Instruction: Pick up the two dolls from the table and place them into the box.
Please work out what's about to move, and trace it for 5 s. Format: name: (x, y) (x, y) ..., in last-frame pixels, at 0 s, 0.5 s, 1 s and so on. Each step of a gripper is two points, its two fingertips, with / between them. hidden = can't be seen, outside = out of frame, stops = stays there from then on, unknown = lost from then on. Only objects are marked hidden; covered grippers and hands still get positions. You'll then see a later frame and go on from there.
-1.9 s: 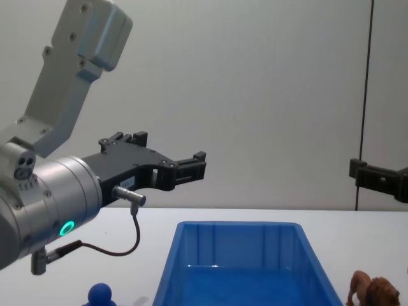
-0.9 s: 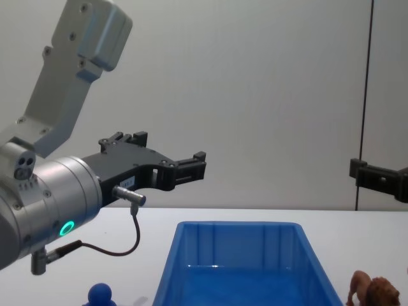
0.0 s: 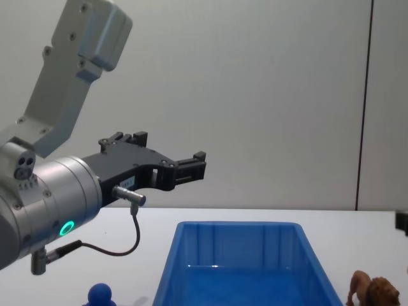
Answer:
pink toy pig: hidden hidden hidden hidden hidden (405, 254) (390, 199) (336, 192) (271, 235) (268, 296) (268, 296)
right gripper: (399, 221)/(407, 204) outside outside outside outside outside (385, 218)/(398, 207) (327, 203)/(345, 193) (261, 221)/(284, 211) (249, 230)/(288, 213) (295, 224)/(339, 207)

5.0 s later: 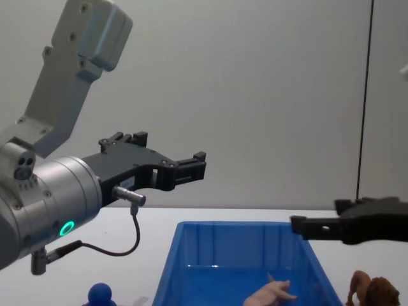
brown toy lion: (374, 293) (374, 293) (374, 293) (374, 293) (373, 292) (369, 288) (367, 247) (349, 214) (310, 206) (280, 225) (253, 250)
right gripper: (295, 224)/(339, 207) (334, 250)/(380, 233) (359, 270)/(406, 254) (361, 296)/(406, 283) (358, 304)/(398, 294) (359, 293)/(383, 283) (357, 250)/(378, 240) (340, 215)/(361, 206) (302, 207)/(323, 197) (308, 211)/(335, 198) (325, 219)/(359, 202)

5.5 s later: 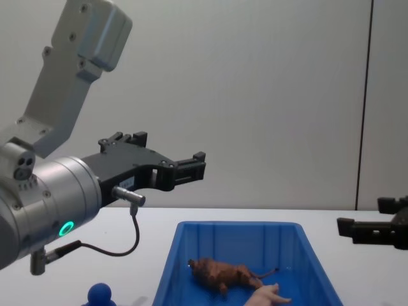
left gripper: (143, 138)/(201, 159) (106, 150)/(164, 173) (65, 187)/(121, 211) (75, 215)/(127, 239) (76, 235)/(128, 259) (79, 253)/(130, 276) (89, 268)/(139, 293) (94, 276)/(143, 302) (91, 281)/(140, 305) (92, 284)/(141, 305) (80, 286)/(126, 305)
right gripper: (342, 227)/(382, 205) (353, 229)/(394, 208) (357, 231)/(397, 208) stops

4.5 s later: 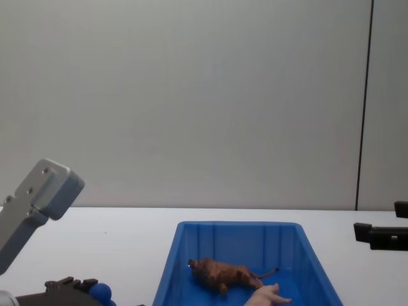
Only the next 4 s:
blue rubber duck: (99, 302) (99, 302) (96, 302) (104, 286) (116, 259) (173, 200) (223, 272) (220, 294) (211, 295)
left gripper: (92, 284)/(141, 305) (80, 286)/(126, 305) (84, 290)/(110, 303) (92, 273)/(113, 284) (105, 244)/(122, 253) (162, 185)/(179, 194) (197, 159)/(227, 175) (196, 143)/(240, 165) (191, 134)/(244, 160)

